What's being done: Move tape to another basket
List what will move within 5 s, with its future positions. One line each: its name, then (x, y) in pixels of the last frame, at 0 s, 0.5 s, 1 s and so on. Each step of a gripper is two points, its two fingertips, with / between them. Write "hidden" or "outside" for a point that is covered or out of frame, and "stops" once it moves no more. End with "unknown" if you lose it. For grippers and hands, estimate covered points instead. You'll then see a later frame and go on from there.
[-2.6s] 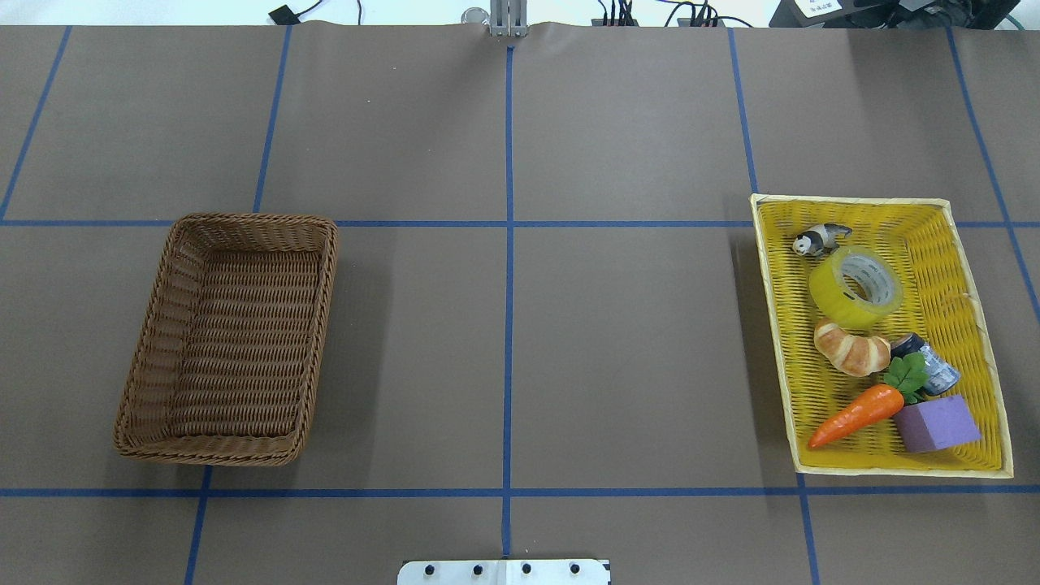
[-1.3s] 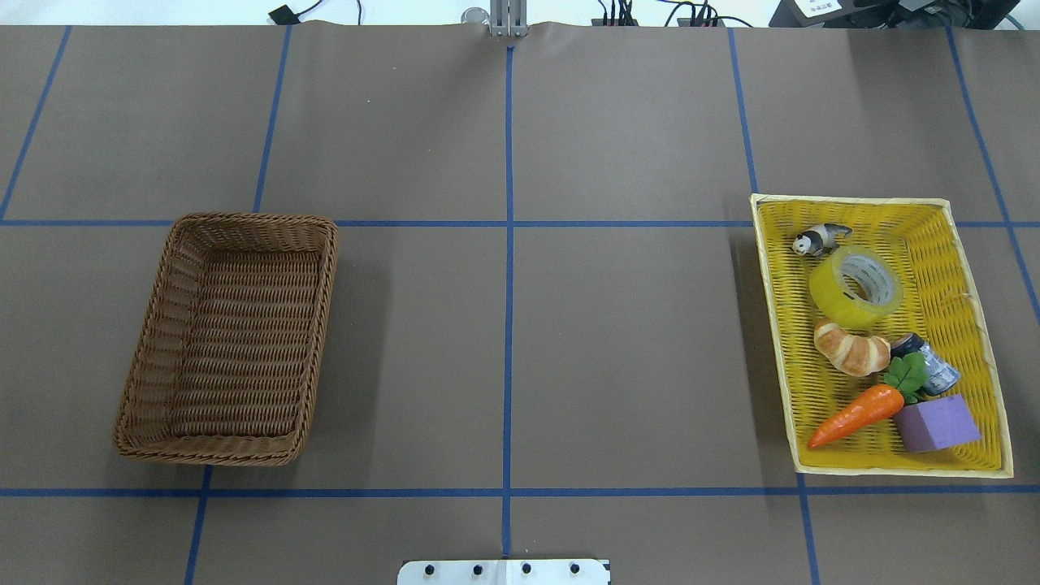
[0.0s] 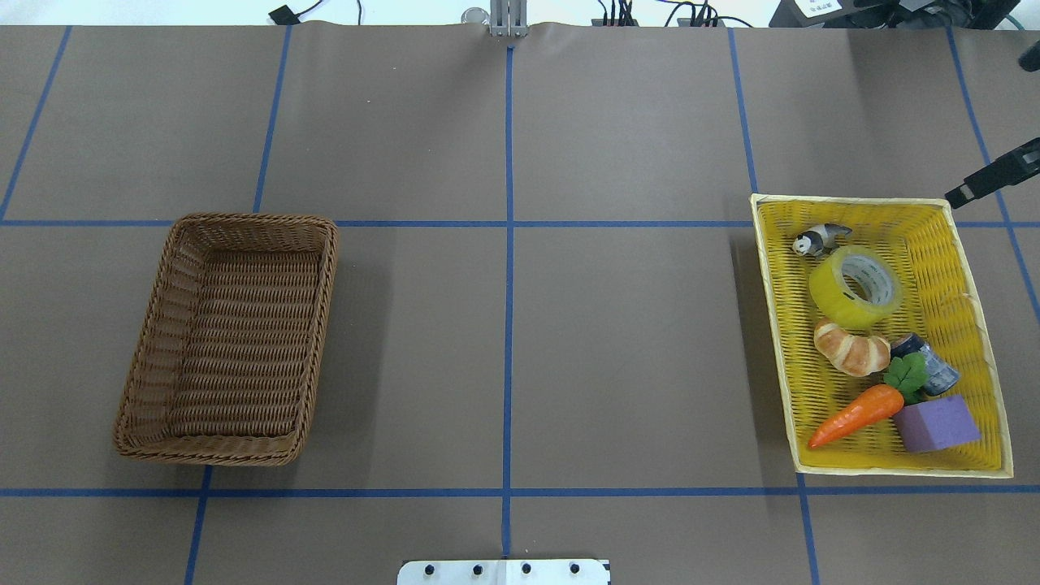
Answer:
yellow tape roll: (855, 288) (855, 288) (855, 288) (855, 288) (855, 288) (847, 290) (836, 248) (820, 191) (711, 168) (614, 177) (551, 199)
robot's left gripper: outside outside outside outside outside outside outside outside outside outside/(45, 93) (104, 116)/(144, 80)
robot's right gripper: (951, 201)/(995, 180) (885, 247)/(924, 225) (867, 261)/(905, 241) (864, 276)/(902, 256) (860, 289)/(895, 271) (863, 285)/(875, 279) (870, 250)/(877, 246) (837, 187)/(845, 185) (757, 149)/(768, 149) (635, 187)/(647, 189) (580, 212)/(589, 218)

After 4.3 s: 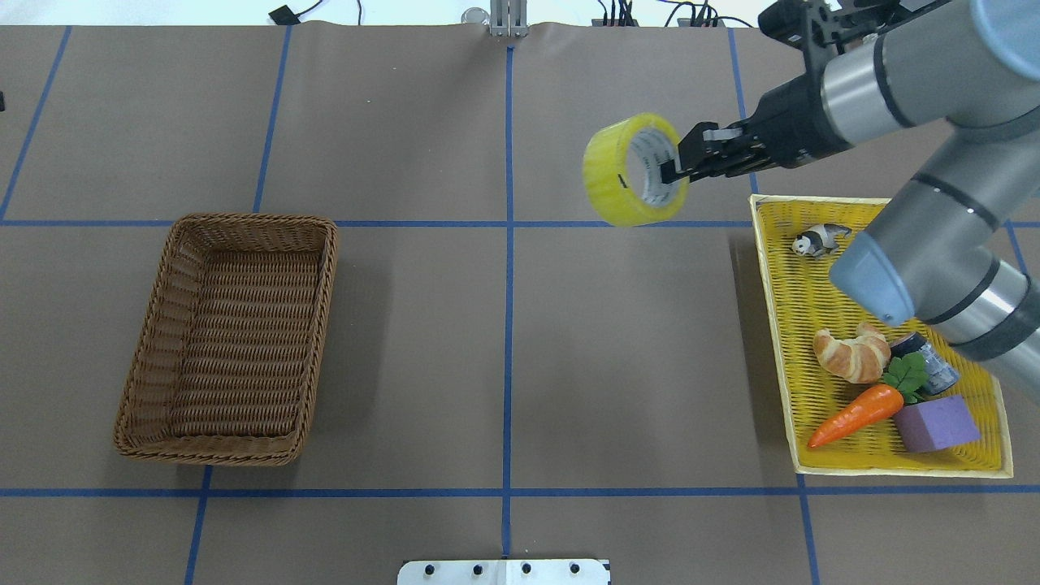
yellow tape roll: (635, 169) (567, 194) (529, 201) (501, 224) (484, 242) (477, 253) (469, 268) (460, 283) (453, 288) (446, 290) (440, 292)
robot's left gripper: outside (77, 117)/(121, 83) (165, 103)/(192, 53) (257, 107)/(246, 38) (341, 143)/(300, 62) (396, 200)/(364, 126) (427, 233)/(402, 165) (437, 248)/(415, 184) (442, 252)/(424, 194) (450, 254)/(439, 214) (454, 258)/(449, 241)
robot's right gripper: (668, 173)/(680, 174) (591, 207)/(602, 211) (556, 220)/(564, 228) (517, 249)/(522, 258) (507, 260)/(512, 268) (500, 274)/(505, 282) (493, 288)/(499, 296) (486, 300)/(492, 307) (475, 308)/(481, 316) (470, 304)/(476, 312) (475, 288)/(499, 321)

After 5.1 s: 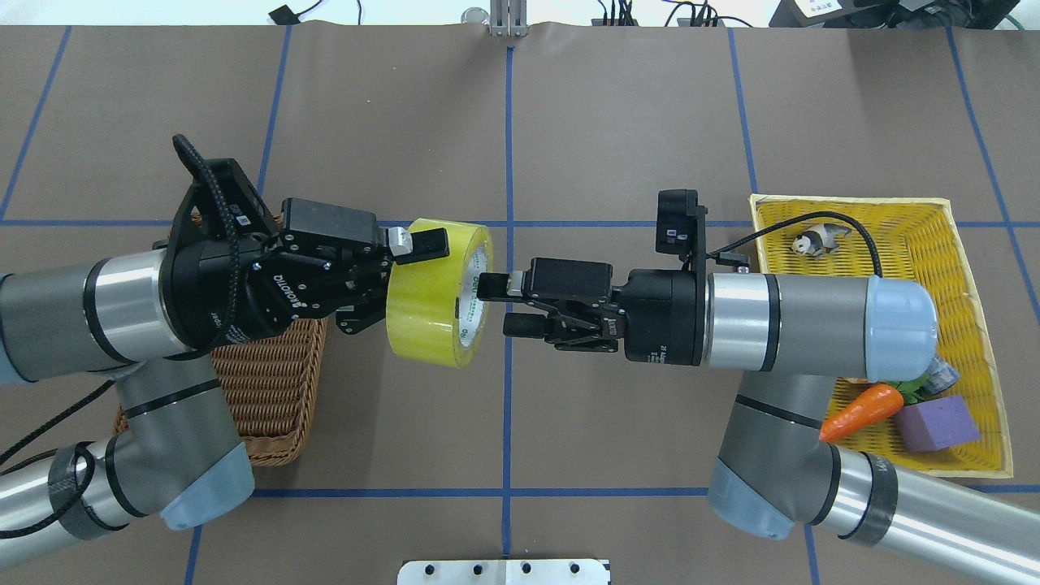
yellow tape roll: (439, 292) (378, 243) (314, 213) (262, 215) (233, 211) (210, 196) (183, 201) (151, 222) (175, 256) (217, 291) (252, 320)
robot's left gripper: (453, 259)/(448, 242) (407, 226)/(402, 209) (333, 186)/(337, 173) (286, 196)/(292, 185) (257, 193)/(265, 184) (238, 184)/(247, 178) (220, 192)/(232, 190) (186, 219)/(201, 219) (205, 266)/(221, 267) (243, 283)/(260, 285) (210, 271)/(275, 280)
robot's right gripper: (479, 288)/(502, 322) (560, 271)/(584, 291) (662, 211)/(694, 224) (707, 173)/(750, 196) (743, 139)/(790, 157) (822, 96)/(876, 90) (917, 98)/(977, 74) (977, 133)/outside (1005, 183)/outside (999, 195)/outside (990, 202)/outside

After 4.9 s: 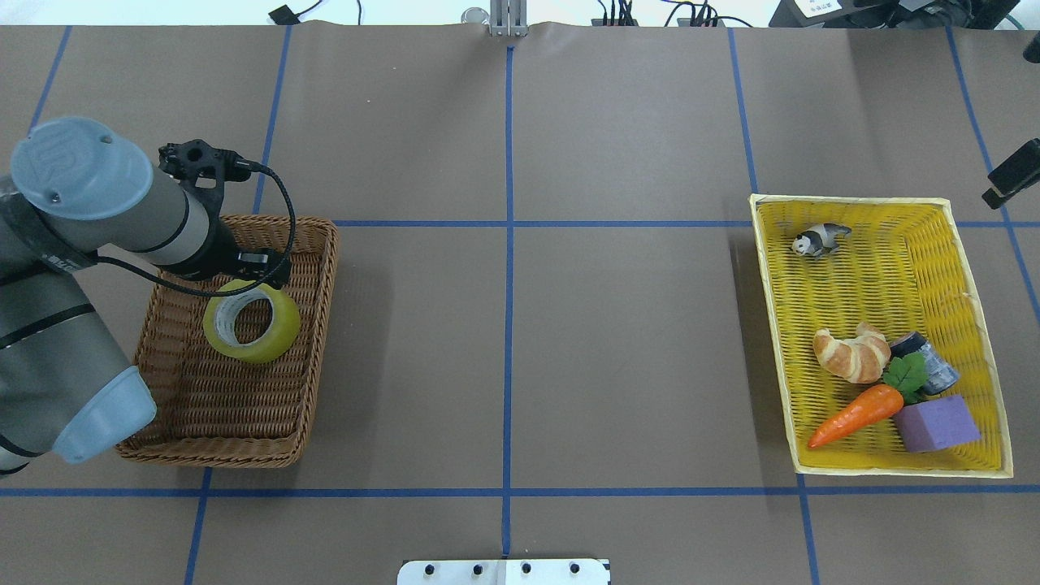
robot's left gripper: (218, 273)/(275, 280) (129, 247)/(200, 260) outside/(9, 234) outside outside outside outside outside outside outside outside
robot's right gripper: (990, 202)/outside (999, 205)/outside (1028, 208)/outside outside outside outside outside outside outside outside (1009, 208)/outside

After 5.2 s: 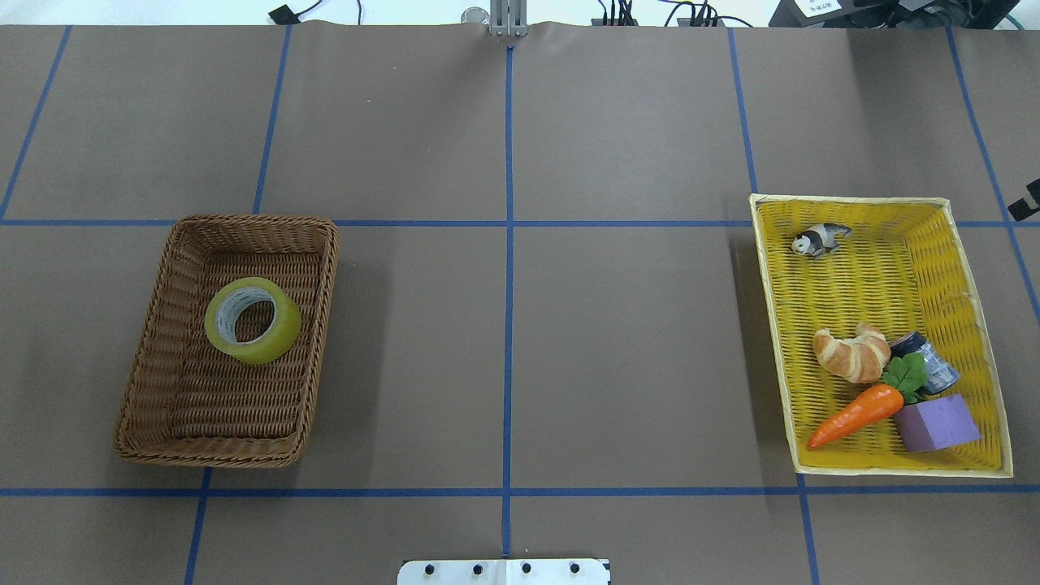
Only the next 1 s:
robot's right gripper: (1014, 213)/outside outside outside

